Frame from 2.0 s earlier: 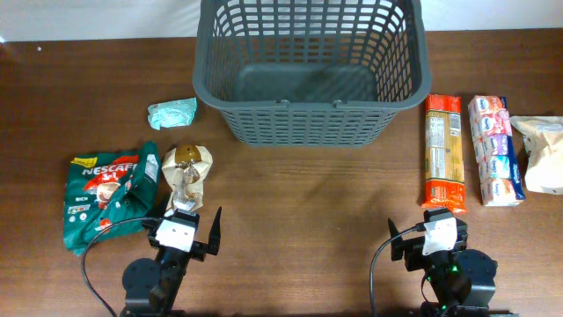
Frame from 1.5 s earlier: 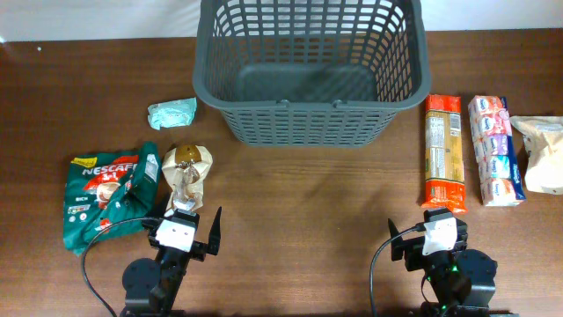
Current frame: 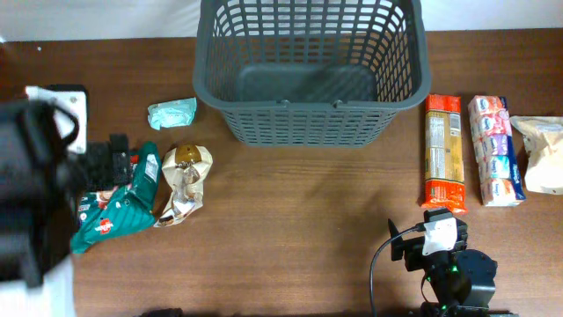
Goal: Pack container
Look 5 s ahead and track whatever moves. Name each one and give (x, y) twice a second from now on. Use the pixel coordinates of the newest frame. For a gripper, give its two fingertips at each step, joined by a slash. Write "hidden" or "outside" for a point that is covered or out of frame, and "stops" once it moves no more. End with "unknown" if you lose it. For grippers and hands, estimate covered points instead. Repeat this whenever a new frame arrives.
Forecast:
green Nescafe coffee bag: (111, 194) (111, 194) (111, 194) (111, 194) (111, 198) (107, 193) (85, 155) (86, 92) (204, 21) (311, 16) (277, 38)
left gripper: (119, 137)/(121, 183) (142, 145)/(144, 179) (152, 157)/(154, 185) (147, 167)/(148, 192) (142, 172)/(144, 191) (138, 167)/(139, 181) (124, 127)/(125, 144) (136, 77)/(136, 95) (240, 16)/(249, 27) (312, 29)/(321, 39) (279, 39)/(285, 51)

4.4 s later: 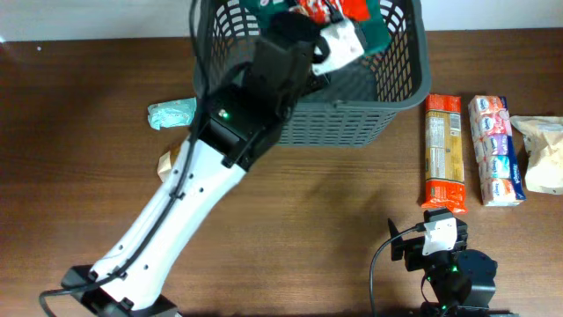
green Nescafe coffee bag: (321, 12) (273, 32) (292, 63) (301, 81) stops
brown and cream pouch: (184, 186) (184, 186) (184, 186) (184, 186) (184, 186) (184, 186) (184, 187) (184, 190) (183, 184) (168, 159) (155, 91)
left gripper: (321, 26)/(331, 37) (277, 37)/(283, 48) (284, 47)/(293, 63) (284, 40)/(289, 66) (203, 58)/(201, 106) (175, 106)/(176, 145) (188, 155)/(190, 184) (193, 176)/(195, 198) (189, 175)/(190, 190) (175, 150)/(176, 165) (157, 85)/(158, 102)

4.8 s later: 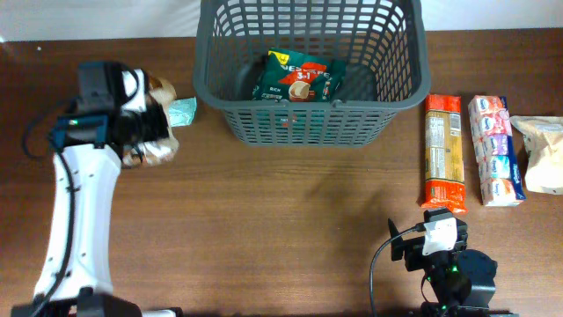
brown and cream pouch: (150, 122) (165, 30) (255, 25) (273, 41) (285, 57) (303, 69) (291, 70) stops
left gripper: (157, 114)/(158, 130) (157, 25)/(157, 45) (250, 19)/(248, 37) (273, 37)/(271, 53) (283, 50)/(279, 71) (264, 48)/(258, 83) (182, 51)/(182, 89) (173, 72)/(174, 104) (185, 91)/(186, 119) (183, 87)/(176, 117) (184, 83)/(164, 117)

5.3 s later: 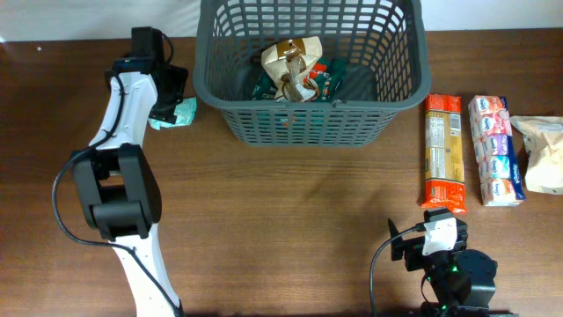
small teal packet: (172, 113) (172, 113) (172, 115) (166, 97) (154, 50) (208, 22) (339, 7) (352, 48) (356, 90) stops
left gripper: (180, 85)/(167, 120) (178, 95)/(169, 129) (177, 102)/(172, 128) (170, 88)/(167, 105) (157, 43)/(152, 58) (207, 18)/(199, 35) (325, 7)/(333, 19) (347, 51)/(354, 63) (343, 51)/(354, 85) (297, 14)/(308, 40) (188, 37)/(185, 81)

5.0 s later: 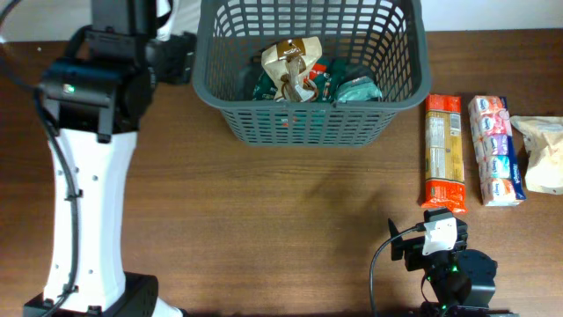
orange spaghetti packet: (444, 153) (444, 153) (444, 153) (444, 153) (444, 153) (448, 148) (462, 124) (461, 77) (368, 45) (321, 47) (324, 69)
left gripper: (188, 37)/(185, 81) (151, 60)/(151, 104) (147, 63)/(147, 103) stops
right gripper: (390, 219)/(445, 210) (388, 213)/(444, 202) (407, 179)/(469, 172) (419, 164)/(477, 162) (425, 161)/(472, 164) (434, 157)/(465, 162) (450, 134)/(470, 139) (452, 91)/(474, 91) (378, 71)/(400, 52) (343, 58)/(359, 40) (378, 52)/(411, 36)

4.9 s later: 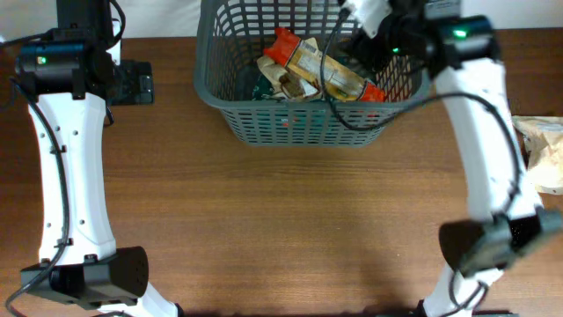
multicolour tissue multipack: hidden (496, 151) (496, 151) (489, 149) (522, 48) (330, 16) (325, 55) (328, 64) stops
plain beige bag: (542, 154) (542, 154) (542, 154) (542, 154) (542, 154) (542, 154) (542, 154) (542, 154) (542, 154) (543, 156) (543, 133)
right gripper: (345, 53)/(374, 33) (512, 48)/(560, 44) (498, 120)/(533, 123) (479, 139)/(501, 139) (514, 13)/(547, 18) (333, 33)/(347, 9) (316, 60)/(339, 34) outside (534, 143)/(561, 148) (533, 160)/(558, 162) (536, 138)/(556, 144)

